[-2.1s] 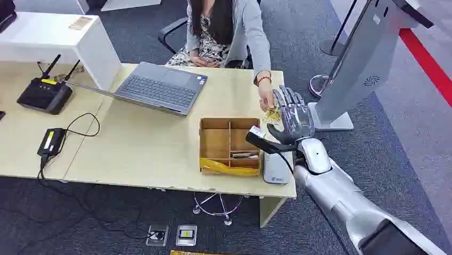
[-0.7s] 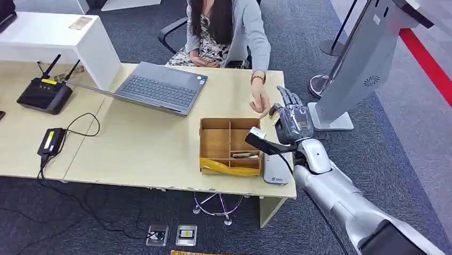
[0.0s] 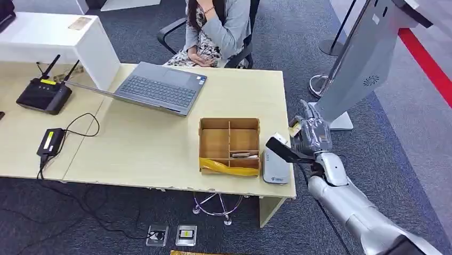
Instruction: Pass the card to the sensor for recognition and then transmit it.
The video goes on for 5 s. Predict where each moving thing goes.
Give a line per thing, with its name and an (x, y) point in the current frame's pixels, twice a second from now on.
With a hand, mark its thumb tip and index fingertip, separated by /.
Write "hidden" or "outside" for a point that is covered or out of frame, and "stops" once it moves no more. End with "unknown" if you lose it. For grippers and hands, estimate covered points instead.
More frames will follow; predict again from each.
yellow patterned card: (296, 129) (288, 133) (283, 139) (286, 144) (289, 150) (288, 155) (284, 158) (283, 162) (285, 164) (291, 163) (296, 161)
robot hand: (296, 132)/(290, 125) (289, 137)/(282, 130) (285, 143)/(278, 136) (287, 147)/(281, 140) (290, 153)/(284, 146) (289, 158)/(282, 152) (285, 162)/(278, 155) (285, 166)/(277, 158) (287, 168)/(279, 160) (292, 166)/(284, 159) (296, 164)/(289, 157)
human hand on the right: (197, 1)/(196, 0) (200, 2)/(199, 0) (201, 1)/(201, 0) outside outside outside outside outside outside outside (209, 2)/(208, 0)

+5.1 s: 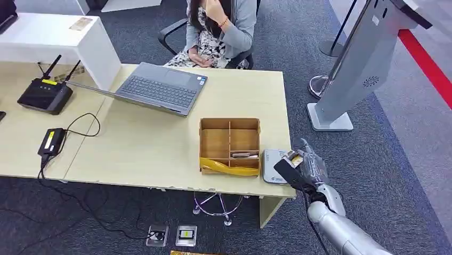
yellow patterned card: (297, 161) (284, 138) (271, 115) (242, 92) (245, 95) (246, 87) hidden hidden hidden hidden hidden
robot hand: (297, 164)/(290, 157) (284, 141)/(276, 135) (270, 118)/(262, 112) (242, 97)/(235, 89) (246, 99)/(239, 93) (242, 99)/(248, 81) (232, 104)/(246, 73) (229, 100)/(239, 71) (227, 99)/(237, 70) (248, 95)/(258, 66) (270, 91)/(280, 63)
human hand on the right: (209, 2)/(208, 0) (217, 17)/(212, 20) (225, 32)/(217, 40) (223, 68)/(232, 78) (233, 76)/(239, 92) (244, 85)/(244, 92) (215, 114)/(220, 120) (218, 114)/(221, 120) (216, 111)/(221, 118) (216, 108)/(221, 117) (216, 106)/(222, 116)

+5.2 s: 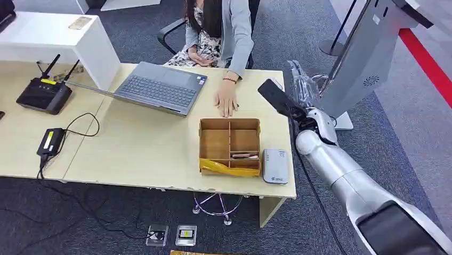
robot hand: (278, 89)/(289, 61) (270, 111)/(281, 75) (262, 132)/(272, 88) (253, 153)/(258, 111) (242, 170)/(240, 129) (233, 176)/(229, 136) (229, 174)/(228, 134) (228, 169)/(229, 130) (228, 169)/(229, 132) (228, 170)/(229, 134) (233, 167)/(237, 132)
human hand on the right: (215, 105)/(222, 116) (202, 86)/(203, 96) (189, 67)/(185, 76) (183, 66)/(179, 77) (181, 66)/(177, 76) (180, 67)/(177, 77) (180, 67)/(177, 77) (180, 68)/(176, 77) (181, 67)/(176, 73) stops

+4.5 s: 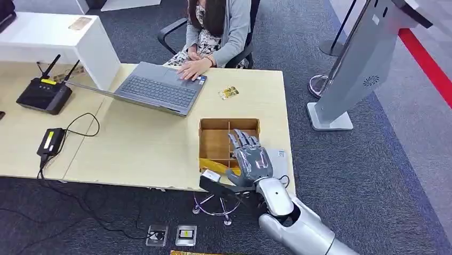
brownish card: (241, 155) (241, 155) (241, 155) (241, 155) (241, 155) (240, 157) (238, 156) (236, 130) (239, 116) (241, 100) (245, 96)
robot hand: (228, 170)/(229, 134) (233, 167)/(237, 132) (239, 164)/(244, 130) (238, 166)/(242, 134) (237, 167)/(240, 137) (242, 161)/(242, 149) (240, 161)/(239, 149) (238, 133)/(235, 122) (242, 118)/(238, 110) (245, 103)/(240, 94) (242, 99)/(245, 83)
human hand on the right: (181, 66)/(177, 73) (181, 66)/(177, 73) (182, 66)/(179, 73) (182, 66)/(178, 73) (182, 66)/(179, 74) (182, 66)/(179, 74) (182, 66)/(178, 75) (184, 63)/(181, 71) (218, 74)/(221, 86) (234, 86)/(240, 94) (238, 92)/(245, 96)

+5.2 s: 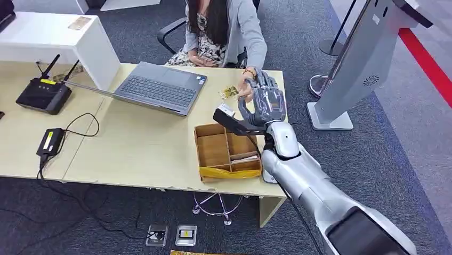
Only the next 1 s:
robot hand: (241, 99)/(246, 80) (241, 94)/(252, 72) (241, 90)/(256, 66)
human hand on the right: (239, 93)/(246, 97) (236, 82)/(240, 89) (232, 73)/(235, 83)

